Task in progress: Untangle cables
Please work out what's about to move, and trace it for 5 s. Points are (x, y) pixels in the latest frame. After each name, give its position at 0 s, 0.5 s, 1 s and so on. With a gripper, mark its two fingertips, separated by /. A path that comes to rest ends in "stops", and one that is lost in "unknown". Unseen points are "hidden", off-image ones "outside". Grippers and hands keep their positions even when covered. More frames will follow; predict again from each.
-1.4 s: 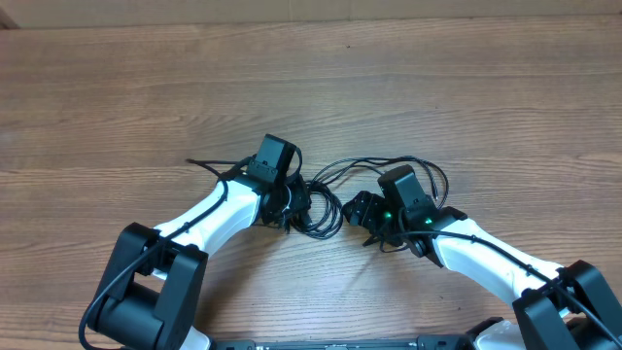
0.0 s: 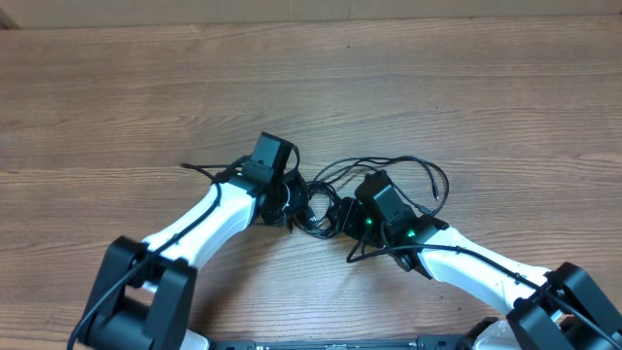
black cable: (348, 194) (348, 194) (348, 194) (346, 193) (339, 183) (333, 177) (331, 179) stops
black cable: (350, 193) (350, 193) (350, 193) (348, 191) (341, 181) (335, 176) stops
black cable: (348, 192) (348, 192) (348, 192) (347, 190) (340, 181) (333, 175) (331, 176) stops
robot's left gripper: (303, 202)/(304, 202) (297, 195)/(297, 195) (299, 201)/(301, 200) (297, 209)/(303, 206) (306, 211)/(307, 210) (282, 173)/(285, 172) (300, 192)/(302, 190) (252, 174)/(271, 170) (241, 182)/(284, 174) (257, 157)/(299, 158) (288, 145)/(321, 169)
robot's right gripper: (331, 213)/(348, 220) (332, 212)/(346, 221) (329, 211)/(346, 222) (329, 211)/(346, 222) (329, 211)/(346, 222) (329, 211)/(346, 222) (328, 210)/(346, 222) (324, 208)/(346, 222) (320, 205)/(347, 222) (323, 210)/(344, 222) (339, 212)/(376, 224)

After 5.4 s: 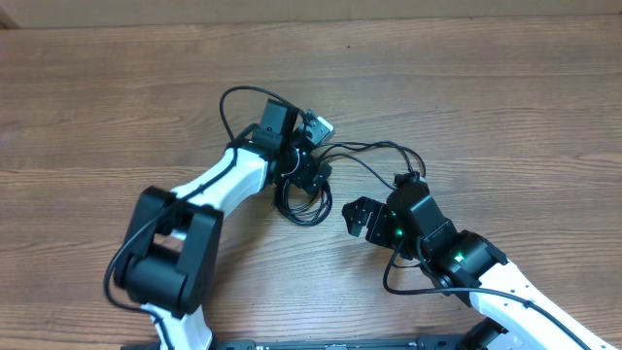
black cable: (328, 181) (327, 177) (314, 186) (307, 193) (317, 193) (319, 172) (294, 180) (269, 196) (251, 222) (256, 218) (256, 218)
black cable: (331, 179) (328, 175) (317, 181) (311, 187) (321, 189) (322, 169) (297, 171) (274, 186) (258, 219) (261, 214) (261, 214)
black cable: (328, 179) (327, 175) (314, 183) (308, 189) (317, 191) (315, 173) (291, 174) (270, 189) (259, 221) stops
robot's left gripper: (298, 148)/(328, 173) (309, 153)/(309, 153) (299, 141)/(299, 141) (313, 150)/(313, 150) (322, 157)/(322, 157) (310, 111)/(310, 111) (259, 110)/(259, 110) (288, 131)/(293, 127) (278, 145)/(289, 136) (217, 217)/(248, 189) (226, 248)/(240, 228)
robot's right gripper: (348, 210)/(386, 223) (347, 211)/(386, 223) (334, 209)/(368, 224) (318, 199)/(348, 211) (311, 206)/(343, 211) (340, 226)/(373, 227) (344, 211)/(383, 221) (301, 213)/(333, 210) (307, 213)/(338, 215) (319, 215)/(357, 220) (323, 214)/(361, 220)

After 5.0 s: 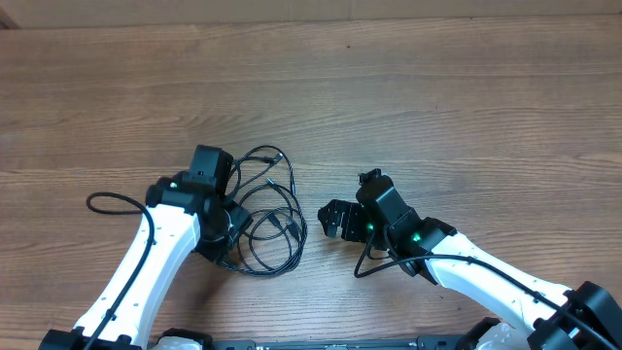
black cable: (256, 218) (256, 218) (256, 216) (257, 206) (255, 195) (253, 186) (257, 185) (270, 166) (276, 136) (196, 164) (140, 158)
black cable: (261, 214) (261, 214) (262, 212) (262, 201) (260, 189) (258, 180) (261, 179) (291, 168) (351, 149) (362, 156) (365, 160)
black cable: (259, 218) (259, 218) (260, 216) (260, 204) (259, 192) (257, 183) (260, 182) (293, 172) (356, 157) (367, 164) (370, 167)
robot's left gripper: (226, 248)/(240, 228) (225, 259)/(239, 240) (230, 250)/(239, 238) (240, 233)/(240, 232) (255, 129)/(256, 129) (274, 113)/(274, 113) (287, 109)/(287, 109) (263, 99)/(263, 98) (155, 111)/(155, 111) (62, 159)/(62, 159) outside
robot's right gripper: (323, 214)/(361, 220) (323, 214)/(362, 219) (324, 213)/(363, 219) (324, 213)/(363, 219) (317, 220)/(354, 226) (291, 214)/(321, 213) (273, 202)/(298, 198) (333, 184)/(333, 184) (441, 168)/(441, 168) (452, 182)/(452, 182) (456, 184)/(456, 184)

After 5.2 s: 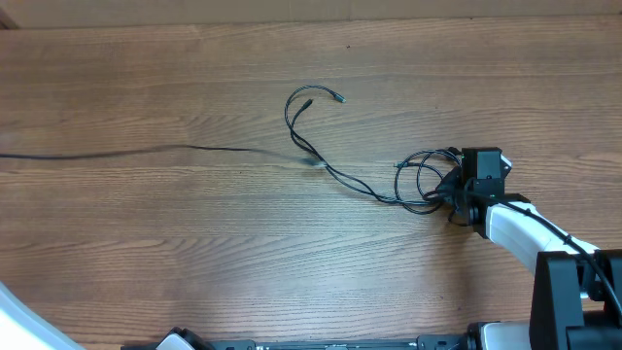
black cable: (126, 153) (91, 160) (120, 157) (171, 151) (199, 156) (199, 161) (197, 163) (158, 181) (47, 230) (35, 245) (34, 250)
robot's left gripper: outside outside (14, 182)/(14, 182) (164, 154)/(164, 154) (148, 179)/(151, 173) (134, 186)/(158, 147) (160, 208)/(174, 190) (111, 222)/(111, 222) (23, 275)/(23, 275) (17, 289)/(6, 261) (85, 236)/(88, 190)
robot's right gripper: (456, 187)/(456, 187) (456, 189)/(456, 190) (439, 180)/(455, 193) (428, 173)/(460, 199) stops

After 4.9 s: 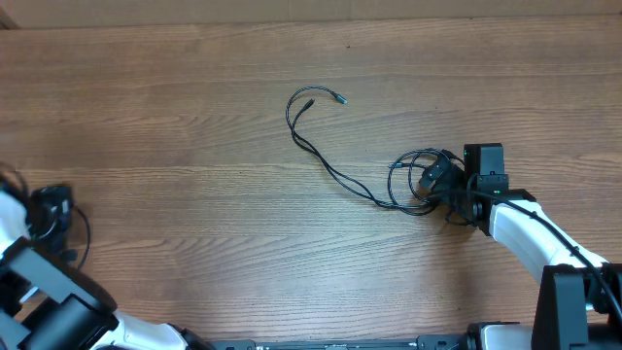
black cable: (363, 160) (363, 160) (363, 160) (363, 160) (363, 160) (356, 162) (340, 170) (336, 172) (339, 174) (341, 175) (294, 159)
black cable: (368, 168) (368, 168) (368, 168) (368, 168) (368, 168) (359, 169) (344, 177) (339, 178) (341, 180) (346, 187) (411, 181)
robot's left gripper: (66, 256)/(62, 210) (206, 172)/(232, 137) (310, 185)/(340, 168) (323, 200)/(344, 182) (337, 192)/(351, 180) (340, 192)/(340, 192) (311, 166)/(311, 166) (315, 152)/(315, 152) (324, 161)/(325, 161) (326, 160)/(327, 160) (211, 110)/(211, 110)
robot's right gripper: (428, 176)/(461, 202) (428, 176)/(461, 202) (428, 176)/(461, 202) (428, 176)/(461, 202) (428, 176)/(461, 202) (428, 176)/(461, 202) (434, 176)/(468, 203) (367, 193)/(377, 197) (329, 185)/(335, 185) (326, 192)/(326, 192) (463, 180)/(463, 180)

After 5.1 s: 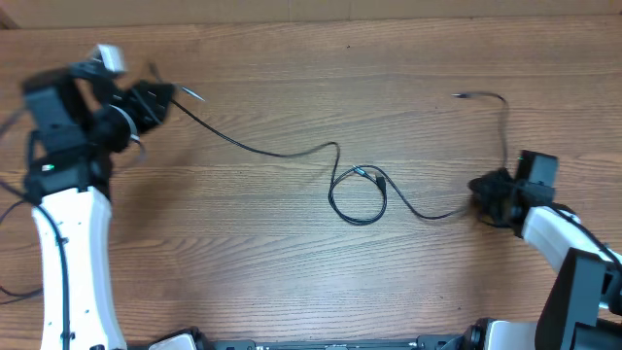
black cable: (283, 156) (237, 141) (279, 143) (289, 146) (283, 144) (210, 122) (103, 96) (114, 98) stops
robot's left gripper: (173, 87)/(173, 87) (143, 92)/(143, 92) (268, 137)/(268, 137) (273, 175)/(282, 170) (274, 166)/(274, 166) (180, 127)/(180, 127) (49, 101)/(49, 101) (88, 155)/(115, 121) (132, 146)/(160, 109) (170, 108)/(213, 76) (147, 122)/(202, 95)
robot's right gripper: (481, 188)/(481, 189) (492, 212)/(492, 212) (479, 205)/(485, 220) (474, 186)/(491, 226) (474, 185)/(491, 226) (474, 185)/(491, 226) (474, 185)/(491, 226) (474, 185)/(491, 226) (474, 185)/(491, 226) (472, 177)/(486, 217) (437, 185)/(443, 213)

